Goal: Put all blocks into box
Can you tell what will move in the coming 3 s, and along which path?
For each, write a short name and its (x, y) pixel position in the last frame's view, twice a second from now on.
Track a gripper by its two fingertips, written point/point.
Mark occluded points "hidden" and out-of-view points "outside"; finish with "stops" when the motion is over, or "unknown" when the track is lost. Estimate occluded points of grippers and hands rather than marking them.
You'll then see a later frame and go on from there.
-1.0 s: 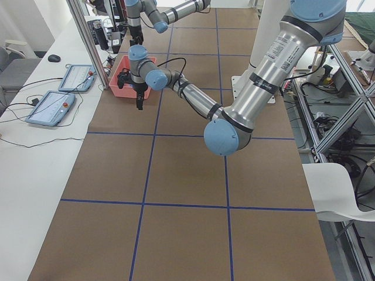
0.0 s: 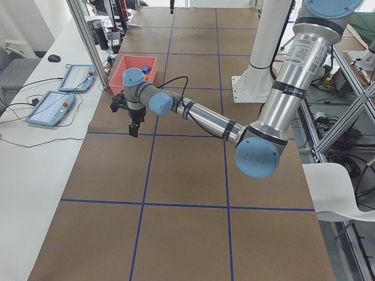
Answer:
robot's left gripper: (135, 137)/(142, 123) (138, 166)/(145, 149) (151, 184)/(158, 166) (155, 188)/(162, 170) (155, 188)/(162, 170) (155, 188)/(161, 169) (154, 185)/(161, 167)
robot's right gripper: (172, 15)/(173, 11) (186, 9)/(185, 4) (187, 7)/(186, 2) stops

